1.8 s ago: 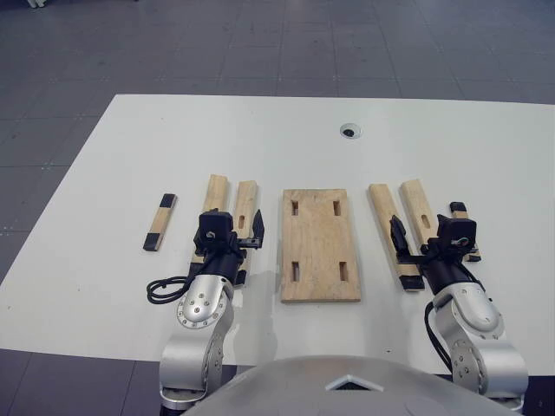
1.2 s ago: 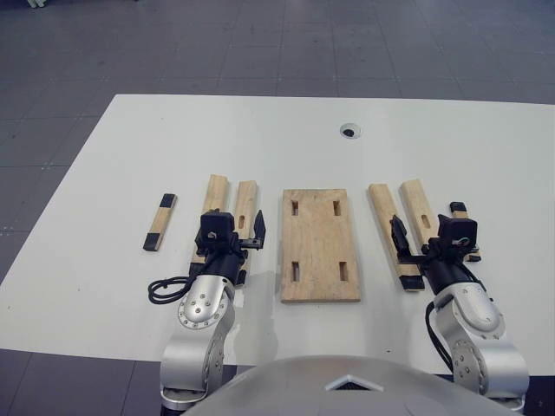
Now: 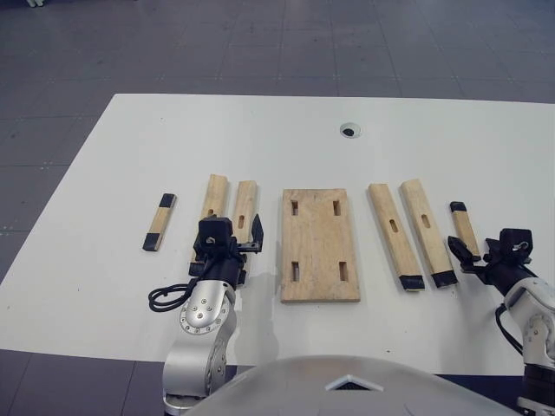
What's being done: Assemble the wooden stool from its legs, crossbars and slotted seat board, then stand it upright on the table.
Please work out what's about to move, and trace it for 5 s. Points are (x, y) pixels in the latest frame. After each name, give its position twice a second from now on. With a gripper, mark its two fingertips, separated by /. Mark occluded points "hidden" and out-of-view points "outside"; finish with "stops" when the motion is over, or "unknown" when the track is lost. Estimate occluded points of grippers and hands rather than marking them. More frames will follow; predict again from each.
short wooden crossbar with black ends: (465, 231) (465, 231) (460, 230) (416, 173) (372, 116) (335, 73) (330, 86) (325, 99) (322, 105) (323, 100) (319, 101)
left gripper: (212, 214)/(258, 213) (212, 214)/(258, 214) (212, 214)/(258, 213) (254, 170)/(288, 170) (295, 127)/(318, 127) (327, 90)/(341, 89) (320, 78)/(336, 76) (314, 66)/(332, 63) (310, 61)/(327, 58) (310, 67)/(320, 65) (306, 70)/(317, 68)
right gripper: (448, 237)/(487, 238) (451, 240)/(484, 239) (455, 240)/(473, 237) (413, 191)/(431, 184) (371, 142)/(390, 130) (336, 104)/(355, 89) (330, 114)/(349, 100) (324, 123)/(343, 111) (321, 127)/(339, 116) (321, 121)/(340, 110) (319, 126)/(337, 112)

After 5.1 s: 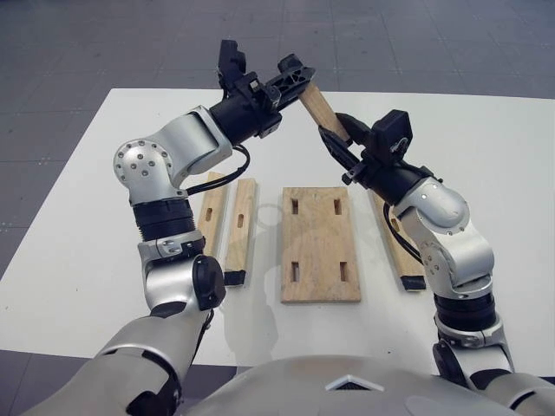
short wooden crossbar with black ends: (317, 101) (320, 105) (239, 90) (192, 178) (191, 187) (194, 189) (197, 190) (202, 189) stops
slotted wooden leg with black tip: (208, 224) (208, 224) (208, 224) (208, 224) (208, 224) (210, 221) (212, 219) (217, 215) stops
left gripper: (305, 71)/(316, 69) (310, 73)/(321, 71) (227, 62)/(238, 60) (182, 155)/(194, 157) (181, 165)/(192, 167) (184, 169)/(195, 170) (188, 172)/(198, 174) (181, 182)/(207, 179) (175, 151)/(211, 149) (165, 89)/(206, 89) (154, 42)/(193, 39)
right gripper: (318, 127)/(336, 113) (310, 135)/(343, 110) (337, 126)/(379, 106) (392, 106)/(440, 102) (391, 109)/(439, 105) (391, 107)/(439, 103) stops

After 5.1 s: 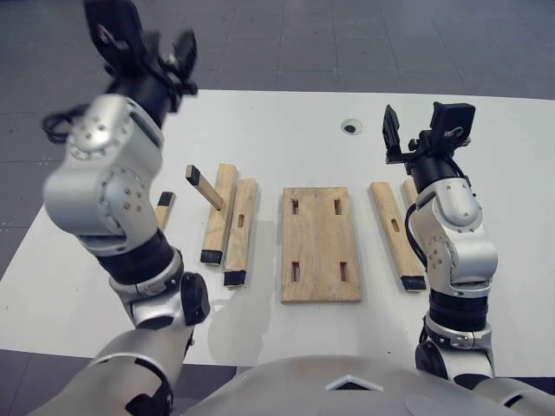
short wooden crossbar with black ends: (205, 187) (200, 190) (210, 188) (216, 186) (215, 186) (203, 182) (172, 163) hidden (355, 2) (362, 5) (337, 19)
slotted wooden leg with black tip: (219, 214) (221, 212) (223, 211) (225, 211) (225, 211) (219, 208) (215, 161) (310, 36) (367, 43) (389, 53) (411, 66)
slotted wooden leg with black tip: (240, 232) (240, 232) (240, 232) (244, 232) (250, 231) stops
left gripper: (153, 33)/(190, 29) (163, 134)/(190, 130) (161, 197)/(207, 198) (176, 241)/(227, 250) (204, 246)/(240, 258) (207, 232)/(232, 234) (202, 183)/(224, 182) (297, 64)/(310, 63) (324, 100)/(338, 100) (321, 112)/(337, 115) (280, 130)/(301, 132)
right gripper: (388, 105)/(435, 102) (390, 101)/(439, 99) (392, 113)/(440, 112) (392, 121)/(439, 120) (390, 120)/(437, 118) (395, 109)/(442, 107) (409, 69)/(444, 72) (378, 0)/(349, 18) (366, 0)/(333, 18) (378, 1)/(355, 25) (393, 10)/(385, 43)

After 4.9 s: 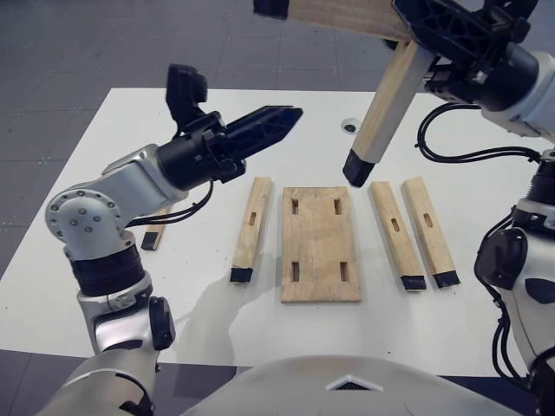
short wooden crossbar with black ends: (334, 12) (348, 46) (354, 64) (355, 67) (354, 91) (353, 133) (352, 169) (350, 181) (349, 193) (336, 188) (334, 166)
slotted wooden leg with black tip: (410, 62) (416, 79) (418, 89) (417, 89) (415, 109) (410, 142) (405, 171) (399, 183) (396, 199) (385, 198) (379, 169)
slotted wooden seat board: (318, 244) (319, 244) (321, 244) (322, 244) (320, 250) (318, 262) (316, 271) (315, 271) (314, 270) (307, 260) (311, 239)
left gripper: (282, 111)/(304, 111) (273, 204)/(289, 217) (277, 233)/(291, 253) (290, 244)/(305, 264) (288, 254)/(303, 273) (277, 251)/(291, 270) (269, 250)/(282, 267) (268, 250)/(281, 268) (267, 249)/(280, 266) (261, 244)/(275, 259) (263, 243)/(277, 261)
right gripper: (393, 3)/(382, 37) (393, 41)/(394, 66) (392, 63)/(398, 84) (391, 67)/(397, 86) (385, 93)/(393, 105) (375, 138)/(386, 137) (366, 177)/(380, 165) (360, 189)/(373, 178) (355, 205)/(369, 192) (343, 206)/(356, 190) (342, 183)/(356, 166)

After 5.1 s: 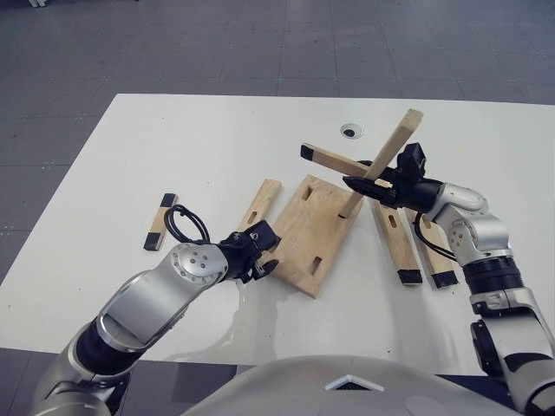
short wooden crossbar with black ends: (336, 162) (328, 168) (325, 169) (325, 169) (325, 166) (323, 162) (321, 159) (319, 157) stops
slotted wooden leg with black tip: (380, 164) (377, 166) (374, 166) (374, 166) (374, 162) (371, 157) (369, 153) (367, 150) stops
slotted wooden seat board: (312, 235) (308, 244) (307, 246) (305, 246) (305, 243) (307, 240) (308, 237) stops
left gripper: (265, 243)/(278, 262) (310, 216)/(333, 248) (308, 234)/(324, 266) (309, 242)/(322, 273) (309, 240)/(324, 270) (309, 236)/(327, 265) (308, 231)/(329, 259) (306, 227)/(331, 251) (304, 222)/(333, 244) (288, 212)/(320, 233) (289, 210)/(322, 230)
right gripper: (343, 179)/(357, 162) (338, 185)/(351, 166) (336, 185)/(349, 166) (332, 197)/(342, 177) (339, 153)/(348, 140) (353, 68)/(363, 64) (364, 0)/(376, 4) outside outside (405, 233)/(451, 233) (412, 238)/(452, 235)

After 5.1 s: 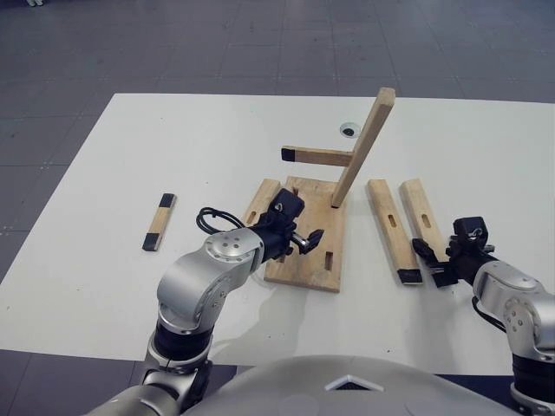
slotted wooden leg with black tip: (428, 232) (442, 222) (496, 98) (387, 60) (338, 94) (314, 106) (284, 94) (254, 82) (246, 77) (263, 78) (265, 76)
left gripper: (290, 210)/(323, 230) (289, 206)/(321, 226) (292, 154)/(314, 169) (369, 75)/(381, 87) (373, 84)/(383, 101) (356, 103)/(367, 118) (321, 90)/(332, 101) (286, 77)/(298, 84) (277, 69)/(289, 76) (296, 69)/(308, 80) (297, 68)/(310, 80)
right gripper: (414, 239)/(453, 236) (433, 233)/(460, 230) (483, 115)/(502, 117) (385, 68)/(371, 60) (346, 142)/(368, 121) (339, 179)/(356, 155) (345, 191)/(365, 169) (351, 203)/(375, 183) (347, 228)/(372, 207) (334, 258)/(356, 232) (330, 262)/(351, 235)

